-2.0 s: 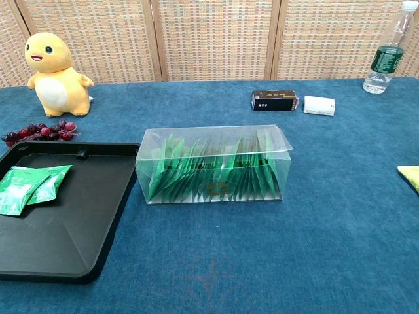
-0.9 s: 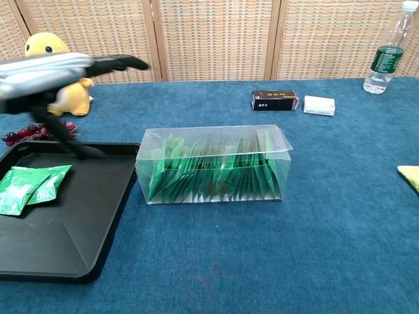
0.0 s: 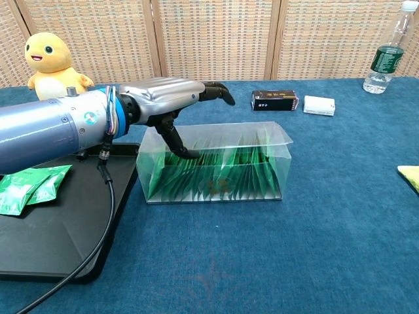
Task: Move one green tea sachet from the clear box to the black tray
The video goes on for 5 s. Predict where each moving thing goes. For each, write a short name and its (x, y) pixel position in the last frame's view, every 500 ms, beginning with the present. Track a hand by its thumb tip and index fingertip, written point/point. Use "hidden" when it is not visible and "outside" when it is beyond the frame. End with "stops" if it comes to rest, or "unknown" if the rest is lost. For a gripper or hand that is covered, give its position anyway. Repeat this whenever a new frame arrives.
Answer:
clear plastic box with hinged lid: (214, 162) (213, 157) (213, 142) (213, 142) (213, 140) (212, 139) (211, 150) stops
five-fingered robot hand: (198, 154)/(233, 104) (200, 124)/(224, 100) (186, 97)/(205, 79) (176, 105)/(188, 102) (173, 106)/(177, 113) (164, 101)/(183, 77) (165, 81)/(189, 49) (188, 117)/(202, 116) (219, 132)/(231, 129) (238, 136)/(251, 128) (233, 138)/(247, 129)

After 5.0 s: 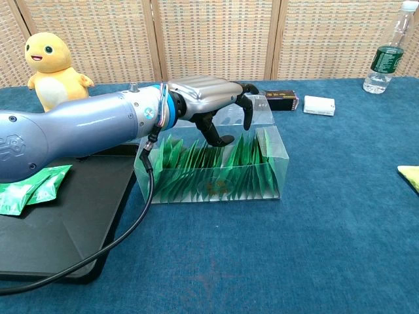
green tea sachet: (230, 165) (230, 165) (229, 165) (227, 165) (226, 166) (225, 166) (224, 163) (225, 155) (229, 129) (214, 97) (150, 72)
five-fingered robot hand: (233, 138)/(246, 129) (232, 140)/(243, 133) (232, 142)/(242, 136) (230, 142)/(239, 138) (230, 143)/(236, 139) (230, 141)/(233, 140) (229, 133)/(231, 137) (228, 123)/(231, 128) (231, 93)/(233, 99) (213, 59)/(217, 64) (146, 30)/(151, 35)

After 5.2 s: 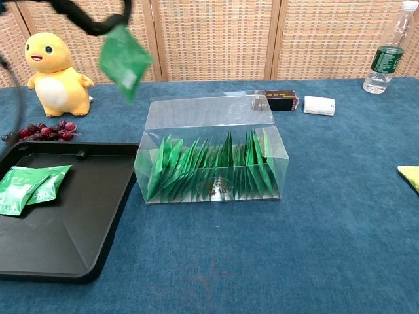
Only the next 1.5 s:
green tea sachet: (124, 62) hidden (12, 179) (12, 179)

